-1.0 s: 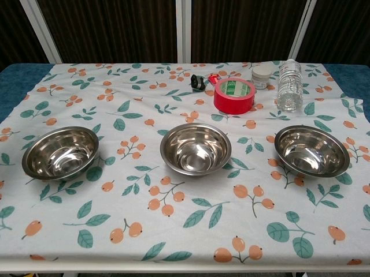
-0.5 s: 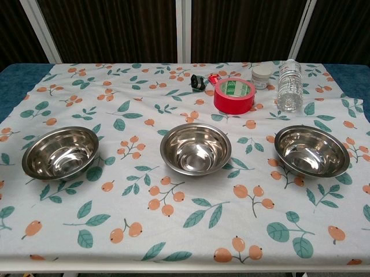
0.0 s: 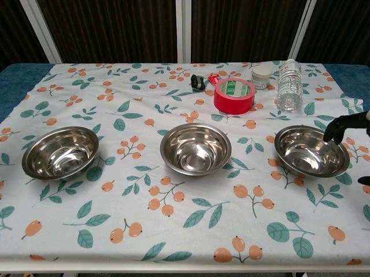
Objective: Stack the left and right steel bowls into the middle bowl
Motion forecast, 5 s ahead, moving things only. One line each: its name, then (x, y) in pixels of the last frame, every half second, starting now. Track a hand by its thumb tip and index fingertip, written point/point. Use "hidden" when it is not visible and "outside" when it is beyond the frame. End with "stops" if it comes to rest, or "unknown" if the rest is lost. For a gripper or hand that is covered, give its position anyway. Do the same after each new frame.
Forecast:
steel bowl: (312, 152) (312, 152) (312, 152) (322, 151) (307, 122) (237, 114) (206, 123) (195, 148) stops
left robot hand: outside outside outside outside outside outside outside outside outside (31, 201)/(70, 162) (31, 195)/(62, 165)
right robot hand: (358, 181)/(326, 141) (337, 189)/(309, 157) (324, 184)/(315, 169) (320, 181)/(322, 174) (303, 155)/(305, 147) (240, 151)/(242, 142) (215, 158)/(216, 151) (248, 153)/(217, 116) (272, 125)/(245, 80) outside outside

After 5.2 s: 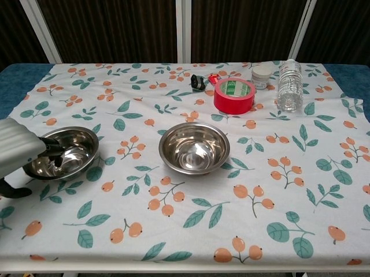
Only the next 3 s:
steel bowl: (61, 154) (60, 153) (56, 149) (84, 127) (165, 128) (203, 136) (195, 147)
left robot hand: (31, 192)/(58, 166) (45, 181)/(49, 173) (51, 176)/(49, 167) (78, 157)/(75, 148) (150, 155)/(150, 149) (174, 146)/(180, 137) (110, 121)/(146, 96)

